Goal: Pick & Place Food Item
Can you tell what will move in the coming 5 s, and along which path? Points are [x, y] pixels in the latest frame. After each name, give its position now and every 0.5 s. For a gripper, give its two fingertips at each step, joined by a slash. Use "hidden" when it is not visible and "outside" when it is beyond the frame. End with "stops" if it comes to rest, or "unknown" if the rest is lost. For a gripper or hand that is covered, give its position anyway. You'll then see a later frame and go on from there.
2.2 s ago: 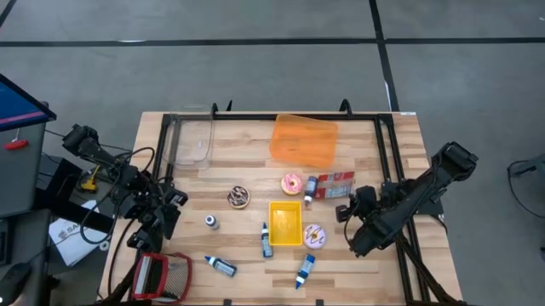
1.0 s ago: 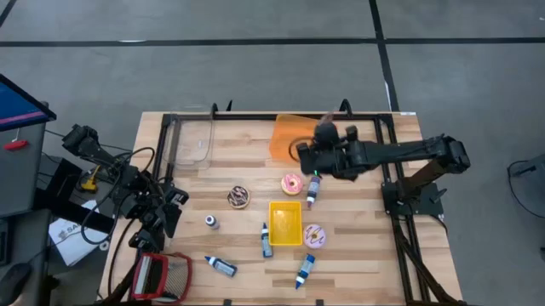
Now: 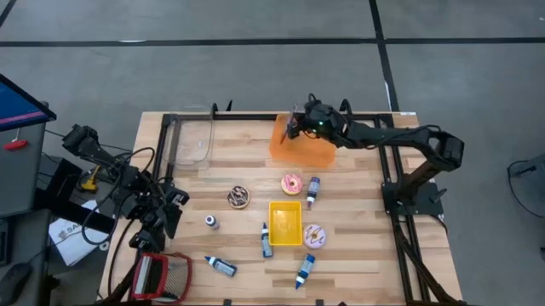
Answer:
red snack packet: [289, 124] [292, 129] [294, 134] stops
robot's left gripper: [170, 240]/[161, 251] [171, 239]/[163, 251] [172, 239]/[163, 251] [184, 233]/[176, 245] [183, 231]/[176, 244] [183, 232]/[176, 244] [183, 232]/[176, 244] [183, 232]/[176, 245] [201, 221]/[195, 235] [231, 197]/[231, 209] [215, 203]/[214, 218]
robot's right gripper: [294, 114]/[294, 114] [302, 129]/[302, 129] [307, 139]/[311, 137] [317, 153]/[324, 149] [321, 170]/[321, 170] [326, 159]/[326, 159] [327, 155]/[327, 155] [329, 148]/[329, 148] [319, 165]/[319, 165] [320, 220]/[322, 213] [326, 233]/[330, 220]

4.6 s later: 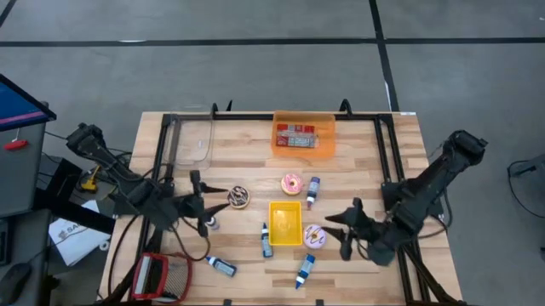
purple squeeze bottle: [212, 222] [212, 222] hidden hidden hidden hidden hidden hidden hidden hidden [202, 110]
robot's left gripper: [228, 191]/[230, 204] [210, 206]/[209, 220] [204, 208]/[204, 226] [205, 212]/[205, 228] [211, 214]/[211, 230] [212, 213]/[212, 228] [212, 215]/[212, 225] [215, 216]/[215, 222] [233, 186]/[233, 193] [208, 117]/[212, 122] [199, 106]/[204, 108]
robot's right gripper: [322, 226]/[325, 218] [326, 233]/[330, 220] stops

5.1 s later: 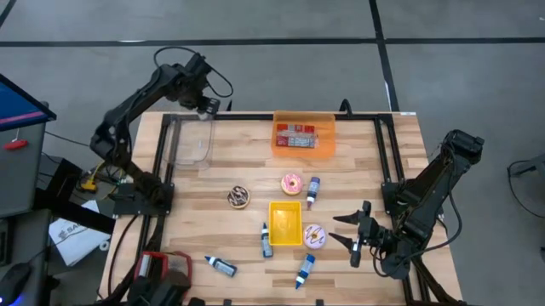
purple squeeze bottle: [202, 110] [204, 112] [206, 114] [207, 114] [205, 111] [201, 109] [203, 109] [205, 113] [200, 122] [194, 132] hidden
robot's left gripper: [198, 106]/[204, 108] [203, 101]/[209, 103] [210, 113]/[215, 115] [205, 104]/[211, 106] [203, 102]/[208, 104] [198, 104]/[203, 106] [203, 104]/[208, 105] [206, 102]/[212, 104] [207, 101]/[213, 103] [210, 101]/[218, 103] [208, 107]/[215, 111]

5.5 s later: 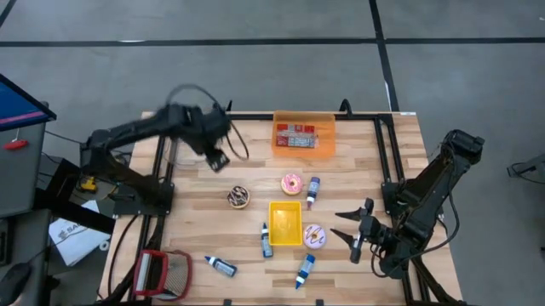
dark teal squeeze bottle: [221, 266] [221, 266] [221, 266] [221, 266] [221, 266] hidden [245, 166] [228, 124] [209, 116] [201, 126] [200, 135]
robot's left gripper: [215, 153]/[220, 160] [221, 218]/[221, 227] [214, 243]/[213, 255] [216, 253]/[212, 269] [215, 255]/[211, 271] [215, 257]/[214, 264] [239, 210]/[240, 216] [228, 125]/[232, 129] [198, 124]/[203, 127] [196, 134]/[200, 136] [194, 139]/[199, 142]

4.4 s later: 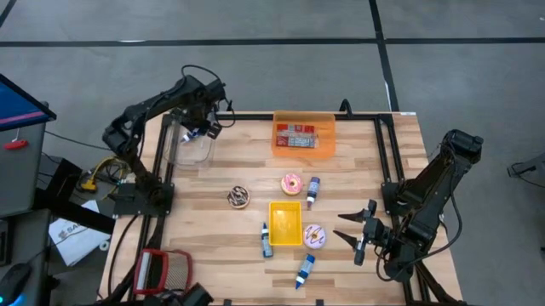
dark teal squeeze bottle: [201, 125] [199, 132] [203, 149] hidden hidden hidden [204, 149] stops
robot's left gripper: [194, 132]/[199, 135] [194, 139]/[199, 142] [191, 138]/[201, 143] [211, 149]/[216, 153] [255, 184]/[256, 192] [245, 199]/[244, 214] [260, 223]/[256, 239] [269, 253]/[260, 268] [273, 244]/[264, 259] [252, 230]/[247, 247] [245, 227]/[241, 244]
robot's right gripper: [334, 231]/[338, 216] [334, 230]/[338, 216] [334, 230]/[338, 216] [335, 229]/[339, 215] [335, 230]/[340, 216] [335, 230]/[340, 216] [335, 230]/[340, 215] [335, 229]/[340, 215] [333, 242]/[336, 227] [321, 270]/[316, 258] [310, 274]/[304, 264]

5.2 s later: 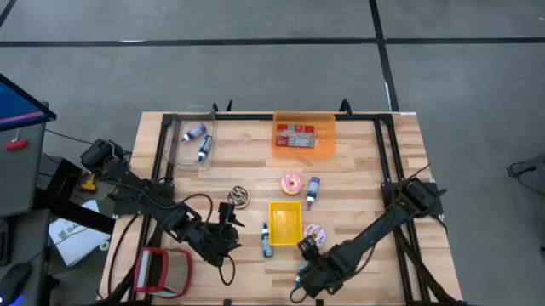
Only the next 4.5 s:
blue squeeze bottle: [305, 270] [303, 272] [301, 274] [299, 275] [284, 269] [272, 247] [261, 230] [258, 229] [255, 222] [255, 205]
robot's left gripper: [245, 227]/[242, 245] [246, 230]/[241, 248] [245, 232]/[241, 249] [244, 234]/[239, 252] [246, 233]/[245, 251] [248, 235]/[248, 252] [255, 226]/[255, 243] [257, 227]/[257, 237] [254, 217]/[256, 224] [250, 205]/[252, 211]
robot's right gripper: [315, 270]/[307, 258] [313, 274]/[305, 263] [311, 276]/[306, 266] [307, 277]/[302, 269] [291, 267]/[287, 258] [276, 237]/[272, 228] [267, 228]/[263, 219] [266, 228]/[262, 219] [265, 224]/[261, 214] [275, 211]/[272, 197]

